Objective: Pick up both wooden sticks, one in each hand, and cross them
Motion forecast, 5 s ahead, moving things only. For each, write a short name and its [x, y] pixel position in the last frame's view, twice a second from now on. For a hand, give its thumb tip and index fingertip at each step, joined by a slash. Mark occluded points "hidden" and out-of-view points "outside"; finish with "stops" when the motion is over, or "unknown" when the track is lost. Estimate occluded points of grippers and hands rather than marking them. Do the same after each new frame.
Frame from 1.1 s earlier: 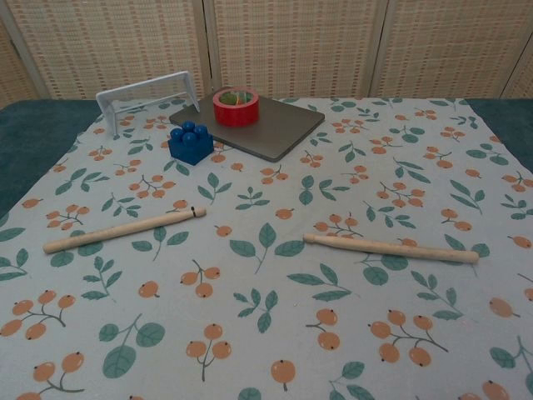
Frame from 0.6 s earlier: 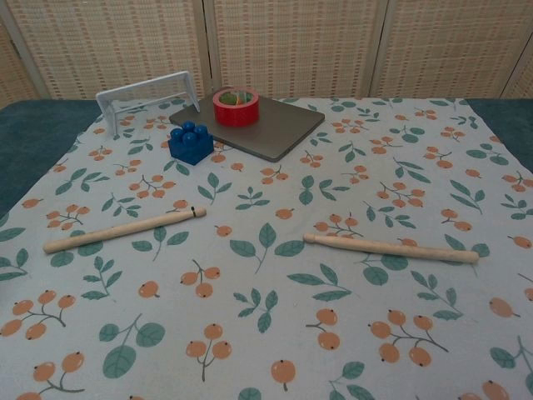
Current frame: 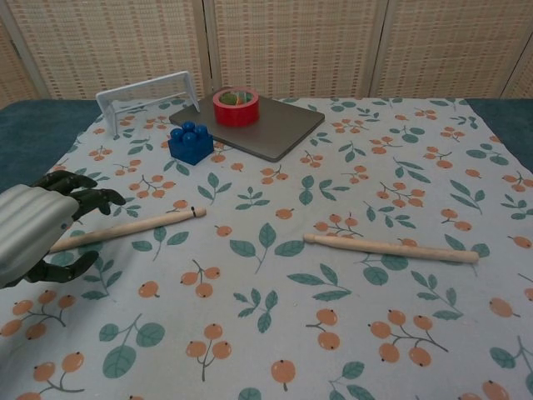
wooden drumstick with black ring: [125, 230] [125, 230] [120, 232] [113, 233] [101, 216] [86, 191] [73, 185] [74, 188] [71, 188] [66, 176] [109, 154]
plain wooden drumstick: [391, 248] [391, 248] [391, 248] [391, 248] [391, 248] [391, 248] [391, 248] [391, 249] [390, 251] [380, 233] [277, 194]
left robot hand: [96, 254]/[124, 202] [100, 249]/[118, 218] [93, 248]/[103, 229] [86, 249]/[93, 233] [73, 232]/[80, 215] [54, 209]/[62, 189] [38, 204]/[46, 185] [39, 206]/[47, 187] [36, 207]/[45, 187] [29, 200]/[37, 180] [72, 185]/[79, 166]
right robot hand: outside outside outside outside outside [485, 240]/[447, 197] [443, 253]/[421, 228] [433, 266]/[419, 246] [429, 265]/[422, 249] [421, 252]/[415, 234] [329, 230]/[324, 209]

